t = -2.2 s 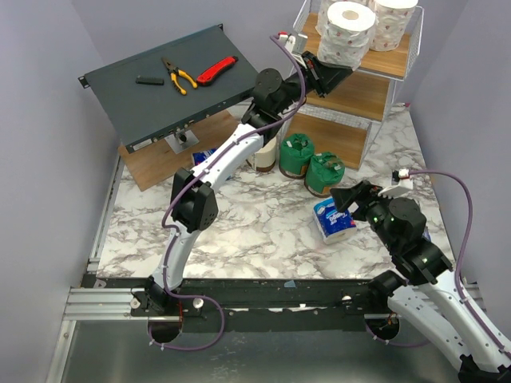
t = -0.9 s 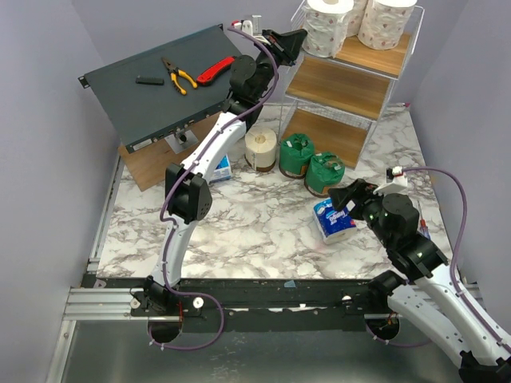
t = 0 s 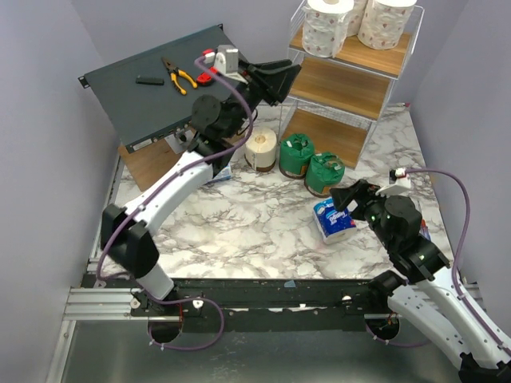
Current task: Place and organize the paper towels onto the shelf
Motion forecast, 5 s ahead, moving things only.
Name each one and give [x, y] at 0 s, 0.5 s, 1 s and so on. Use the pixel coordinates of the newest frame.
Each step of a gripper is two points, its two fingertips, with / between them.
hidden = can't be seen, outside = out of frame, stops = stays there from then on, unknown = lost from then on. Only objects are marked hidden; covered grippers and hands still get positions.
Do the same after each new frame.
robot's left gripper: [290, 60]/[298, 63] [253, 152]/[283, 159] [229, 202]/[255, 203] [243, 207]/[268, 214] [238, 212]/[263, 217] [236, 214]/[262, 218] [233, 214]/[259, 217] [230, 213]/[256, 217] stops
robot's right gripper: [332, 189]/[353, 194] [332, 188]/[354, 200] [332, 188]/[355, 199] [324, 181]/[349, 188] [322, 172]/[346, 179] [323, 202]/[346, 210] [316, 173]/[340, 179] [312, 165]/[332, 168] [307, 158]/[325, 160] [309, 169]/[328, 170] [311, 172]/[322, 172]

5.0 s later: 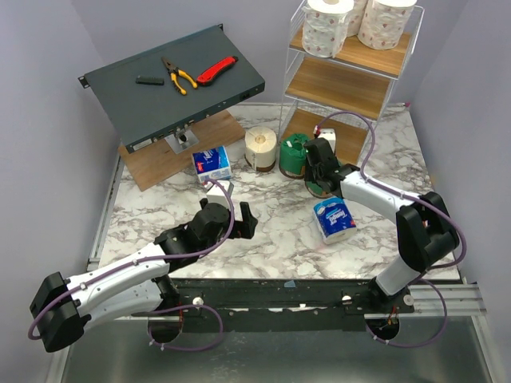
green wrapped paper roll: [324, 175] [305, 182] [280, 193] [279, 199] [278, 203] [278, 203] [278, 203] [283, 190] [307, 131] [323, 100] [329, 90]
robot's left gripper: [230, 217]/[256, 220] [230, 216]/[256, 219] [226, 213]/[252, 215] [222, 216]/[247, 215] [221, 216]/[247, 216] [222, 218]/[248, 217] [222, 218]/[247, 217] [221, 217]/[247, 217] [228, 182]/[255, 181] [247, 147]/[274, 148] [272, 109]/[296, 114]
robot's right gripper: [311, 172]/[321, 172] [296, 177]/[304, 176] [266, 201]/[272, 196] [265, 206]/[275, 197] [264, 204]/[283, 192] [262, 204]/[279, 195] [262, 204]/[275, 198] [274, 194]/[280, 191] [305, 114]/[312, 113] [310, 95]/[317, 94] [310, 87]/[318, 87]

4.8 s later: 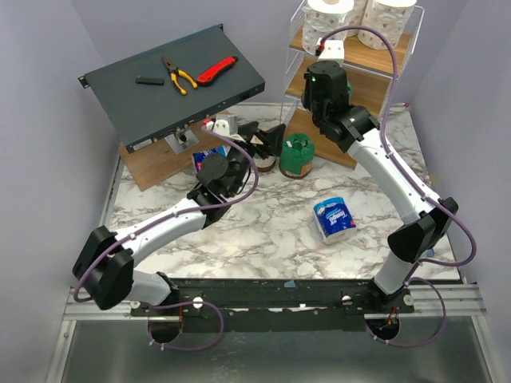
green wrapped paper roll: [328, 91] [329, 89] [333, 88] [333, 87] [331, 85] [331, 85] [331, 85] [331, 85] [331, 85] [334, 84] [345, 85]
robot's left gripper: [257, 121]/[283, 123] [286, 106]/[309, 111] [295, 100]/[317, 104] [295, 105]/[318, 108] [299, 99]/[323, 103] [301, 98]/[325, 101] [299, 94]/[323, 97] [296, 92]/[320, 95] [296, 89]/[318, 94] [307, 87]/[327, 95] [321, 86]/[341, 96]
robot's right gripper: [312, 89]/[319, 89] [313, 87]/[320, 87] [318, 81]/[327, 81] [317, 81]/[327, 81] [312, 76]/[328, 77] [312, 64]/[337, 67] [336, 82]/[361, 88] [343, 142]/[364, 145] [350, 174]/[370, 175] [340, 188]/[358, 189] [335, 194]/[352, 195]

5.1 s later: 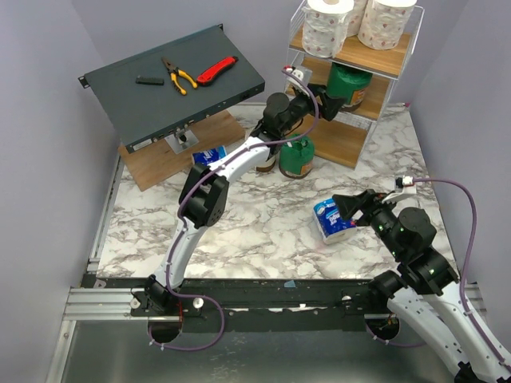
green wrapped paper roll: [348, 85] [354, 87] [356, 87] [358, 88] [362, 88] [366, 89] stops
robot's left gripper: [324, 87]/[344, 97] [325, 99]/[344, 108] [324, 81]/[345, 90] [331, 88]/[351, 98] [338, 90]/[358, 100] [344, 93]/[363, 103] [340, 100]/[360, 111] [298, 112]/[325, 122] [242, 168]/[271, 170] [219, 212]/[245, 215] [213, 220]/[237, 221]
robot's right gripper: [335, 195]/[352, 196] [335, 195]/[352, 196] [336, 195]/[353, 196] [336, 195]/[353, 196] [336, 196]/[353, 196] [336, 196]/[353, 196] [337, 196]/[353, 196] [338, 195]/[354, 196] [324, 192]/[340, 195] [298, 173]/[315, 174] [285, 153]/[304, 152]

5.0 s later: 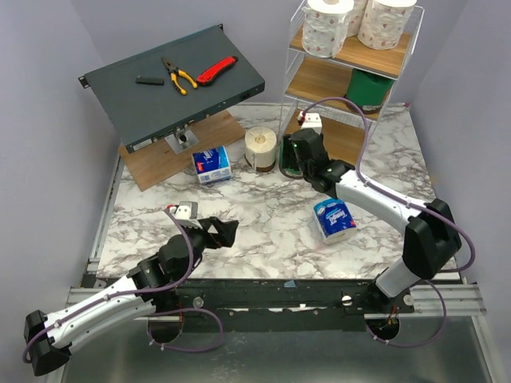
green wrapped paper roll: [296, 156] [296, 156] [296, 156] [296, 156] [296, 156] [296, 157] [293, 166] [291, 176] [289, 182] stops
robot's right gripper: [286, 154]/[305, 153] [279, 145]/[295, 143] [282, 148]/[297, 146] [281, 150]/[294, 148] [282, 151]/[293, 149] [283, 152]/[291, 150] [285, 161]/[292, 159] [276, 175]/[283, 172] [275, 180]/[290, 174] [273, 178]/[289, 174] [275, 182]/[289, 178]

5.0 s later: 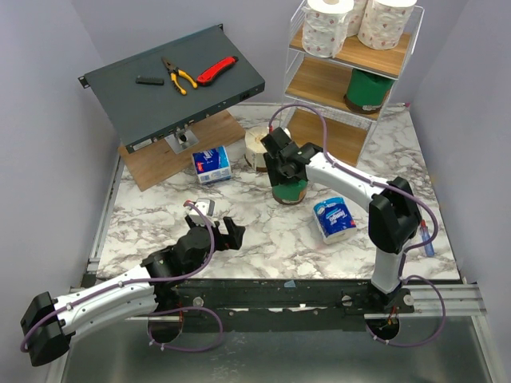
green wrapped paper roll: [289, 182] [291, 183] [292, 150] [298, 120] [312, 106] [322, 95] [325, 90] [328, 88] [331, 87] [326, 88] [327, 88]
robot's left gripper: [219, 225]/[244, 227] [219, 225]/[244, 227] [228, 207]/[254, 210] [241, 172]/[270, 175] [260, 124]/[286, 130] [282, 114]/[307, 124] [285, 104]/[311, 113] [287, 99]/[314, 110] [292, 99]/[318, 110] [296, 99]/[321, 110] [300, 97]/[325, 109]
robot's right gripper: [275, 182]/[289, 178] [280, 180]/[287, 178] [281, 149]/[289, 146] [286, 114]/[294, 113] [297, 108]/[306, 107] [305, 97]/[314, 96] [307, 88]/[316, 88] [309, 88]/[319, 88] [314, 86]/[324, 86] [312, 84]/[323, 84] [306, 80]/[326, 82]

